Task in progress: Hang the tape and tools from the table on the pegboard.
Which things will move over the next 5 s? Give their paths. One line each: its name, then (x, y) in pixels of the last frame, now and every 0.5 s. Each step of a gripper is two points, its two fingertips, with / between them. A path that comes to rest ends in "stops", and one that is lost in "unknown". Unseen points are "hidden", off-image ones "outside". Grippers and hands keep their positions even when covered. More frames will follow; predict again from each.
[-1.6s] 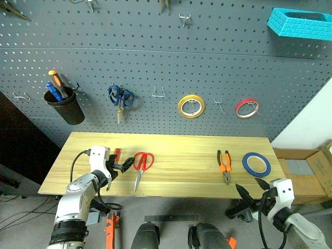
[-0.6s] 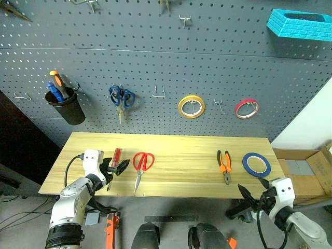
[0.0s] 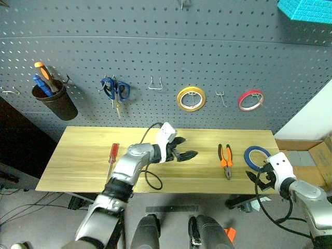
blue tape roll: (258, 158) (259, 153) (260, 147) (263, 147) (256, 142) (232, 120) (219, 107) (216, 107) (215, 103) (221, 98) (221, 93)
orange and black pliers: (226, 161) (227, 156) (228, 151) (229, 150) (226, 154) (222, 158) (222, 159) (221, 158) (221, 157) (225, 155) (229, 153)
red scissors: hidden hidden (136, 153) (137, 153) (138, 158) (138, 163) (138, 164) (138, 164) hidden (136, 158) (135, 156)
red-handled screwdriver: (112, 160) (109, 157) (107, 154) (107, 152) (108, 157) hidden hidden hidden (109, 161) (108, 157) (106, 156)
left gripper: (187, 140)/(198, 153) (200, 140)/(212, 155) (214, 141)/(225, 157) (219, 140)/(231, 157) (198, 131)/(211, 144) (185, 118)/(200, 129) (188, 112)/(203, 124) (190, 116)/(205, 127) (186, 139)/(201, 150) (177, 149)/(192, 161) (177, 152)/(192, 163)
right gripper: (245, 171)/(264, 164) (247, 163)/(264, 157) (248, 155)/(264, 149) (254, 155)/(261, 152) (242, 153)/(247, 149) (217, 134)/(222, 128) (207, 122)/(214, 115) (209, 129)/(222, 122) (215, 162)/(231, 158) (208, 147)/(226, 142) (214, 146)/(231, 141)

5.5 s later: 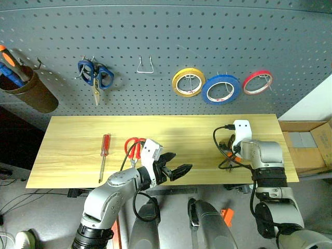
blue tape roll: (221, 89) (221, 89) (221, 89) (221, 89) (221, 89) (222, 89) (224, 89) (224, 90) (235, 95) stops
orange and black pliers: (233, 152) (233, 151) (233, 151) (233, 151) (233, 152) (233, 151) (227, 148) (202, 130) (185, 39) (178, 18) (166, 37)
red scissors: (134, 154) (133, 154) (133, 154) (133, 154) (133, 154) (133, 154) (134, 154) (134, 154) (141, 153) (141, 152) (143, 150)
left gripper: (176, 154)/(192, 165) (177, 154)/(193, 165) (176, 154)/(192, 165) (175, 155)/(191, 166) (174, 156)/(190, 168) (173, 157)/(189, 168) (171, 157)/(187, 169) (155, 147)/(171, 159) (123, 88)/(148, 95) (139, 85)/(163, 92) (140, 96)/(161, 102)
right gripper: (220, 144)/(237, 140) (220, 139)/(238, 138) (223, 140)/(239, 143) (224, 143)/(239, 147) (227, 149)/(238, 151) (228, 149)/(236, 150) (221, 149)/(230, 146) (195, 139)/(210, 126) (170, 49)/(198, 38) (164, 25)/(190, 13) (154, 41)/(177, 33)

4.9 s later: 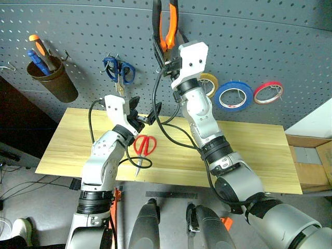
blue tape roll: (233, 96) (235, 96) (232, 94) (230, 91) (228, 90) (229, 90) (231, 90) (230, 90) (227, 89) stops
orange and black pliers: (166, 32) (166, 56) (160, 61) (156, 58) (154, 58) (154, 57) (155, 57) (155, 57) (152, 57) stops
red scissors: (143, 150) (144, 150) (142, 151) (141, 150) (144, 149) (145, 148) (146, 147) (147, 146) (145, 146) (141, 146) (132, 145)
left gripper: (140, 96)/(161, 102) (140, 95)/(161, 101) (134, 127)/(155, 133) (122, 155)/(141, 158) (127, 159)/(143, 161) (136, 159)/(153, 162) (144, 155)/(163, 156) (146, 151)/(163, 151) (148, 153)/(155, 153) (143, 155)/(147, 155) (127, 157)/(131, 158)
right gripper: (153, 36)/(177, 28) (157, 63)/(176, 54) (177, 105)/(200, 93) (179, 171)/(191, 148) (177, 180)/(187, 155) (179, 179)/(188, 154) (180, 175)/(190, 151) (181, 170)/(192, 148) (182, 164)/(193, 143) (183, 165)/(193, 144) (182, 162)/(194, 141)

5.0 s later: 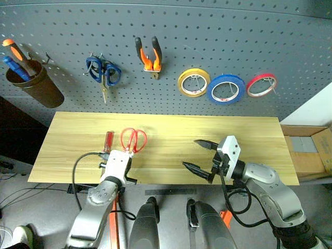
blue tape roll: (226, 89) (229, 96) (224, 100) (221, 101) (219, 98) (227, 92) (225, 91) (229, 91) (231, 93) (231, 94) (232, 95)
orange and black pliers: (150, 58) (159, 65) (158, 71) (158, 73) (154, 70) (154, 60) (151, 59) (154, 58) (159, 59) (162, 60) (164, 61)
red scissors: (132, 145) (103, 102) (114, 90) (116, 95) (113, 90) (106, 83) (103, 83) (103, 82) (110, 81) (114, 81) (118, 81)
red-handled screwdriver: (107, 151) (113, 150) hidden hidden (111, 153) (112, 147) (111, 149) (88, 113) (69, 73) (64, 67) (60, 62)
left gripper: (127, 157)/(131, 158) (101, 118)/(106, 118) (114, 107)/(121, 107) (109, 122)/(127, 123) (99, 154)/(118, 155) (108, 141)/(128, 143) (110, 139)/(120, 140) (85, 102)/(93, 103) (60, 60)/(73, 59) (49, 50)/(65, 47) (37, 39)/(58, 36)
right gripper: (182, 162)/(194, 141) (183, 129)/(203, 110) (183, 118)/(206, 101) (180, 125)/(201, 107) (158, 157)/(172, 134) (132, 155)/(143, 130) (132, 155)/(144, 130) (144, 127)/(163, 107) (146, 99)/(170, 81) (150, 90)/(175, 75) (154, 82)/(180, 68)

